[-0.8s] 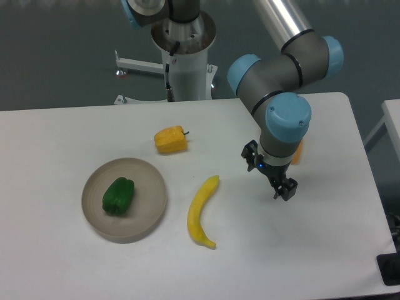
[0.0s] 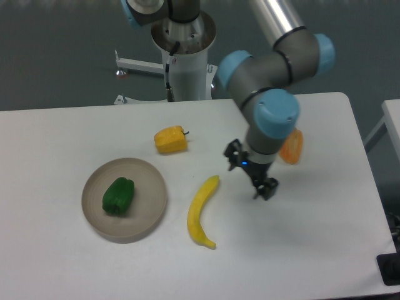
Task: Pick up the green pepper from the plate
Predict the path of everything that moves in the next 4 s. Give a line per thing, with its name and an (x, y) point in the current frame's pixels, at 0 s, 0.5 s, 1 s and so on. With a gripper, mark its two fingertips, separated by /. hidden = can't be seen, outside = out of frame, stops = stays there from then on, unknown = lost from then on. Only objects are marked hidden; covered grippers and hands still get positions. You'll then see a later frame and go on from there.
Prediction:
green pepper: (118, 196) (118, 196) (118, 196) (119, 197) (121, 199) (163, 188) (217, 175) (258, 172) (268, 174)
gripper: (267, 195)/(243, 170) (178, 194)/(154, 170) (139, 191)/(111, 171) (134, 203)/(104, 188) (124, 200)/(122, 199) (141, 190)/(140, 190) (220, 177)/(219, 176) (263, 174)/(262, 173) (270, 177)/(269, 176)

